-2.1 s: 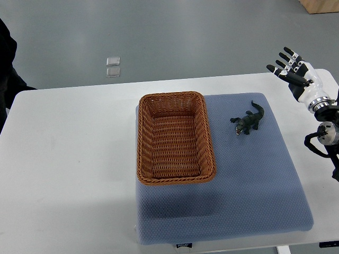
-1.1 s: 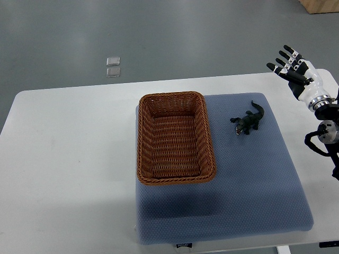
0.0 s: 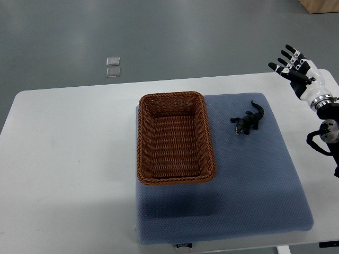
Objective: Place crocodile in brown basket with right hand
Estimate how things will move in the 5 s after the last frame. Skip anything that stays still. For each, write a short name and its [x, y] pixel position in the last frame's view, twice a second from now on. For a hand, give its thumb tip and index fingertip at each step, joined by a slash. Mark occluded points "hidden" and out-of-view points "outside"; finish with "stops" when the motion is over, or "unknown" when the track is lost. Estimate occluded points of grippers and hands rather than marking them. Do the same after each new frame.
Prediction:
white and black robot hand: [269, 64]/[287, 46] [269, 65]/[285, 45] [269, 66]/[284, 45] [265, 83]/[273, 55] [262, 108]/[252, 74] [263, 120]/[241, 89] [264, 134]/[240, 106] [262, 131]/[239, 105] [259, 133]/[236, 112] [258, 132]/[235, 113] [258, 132]/[240, 115]

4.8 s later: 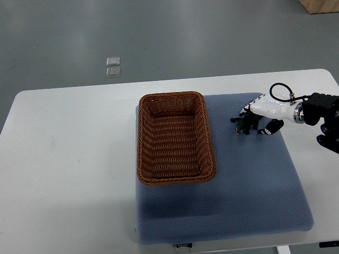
dark green toy crocodile: [249, 120] [249, 120] [249, 119] [247, 104] [222, 104] [182, 113] [171, 126] [173, 132] stops
white and black robot hand: [258, 132]/[239, 115] [258, 132]/[241, 116] [261, 128]/[244, 115] [258, 114]/[243, 99] [233, 114]/[218, 98] [194, 122]/[175, 107] [187, 128]/[160, 107] [196, 116]/[170, 85] [211, 83]/[202, 42] [237, 65]/[244, 32] [254, 65]/[267, 44]

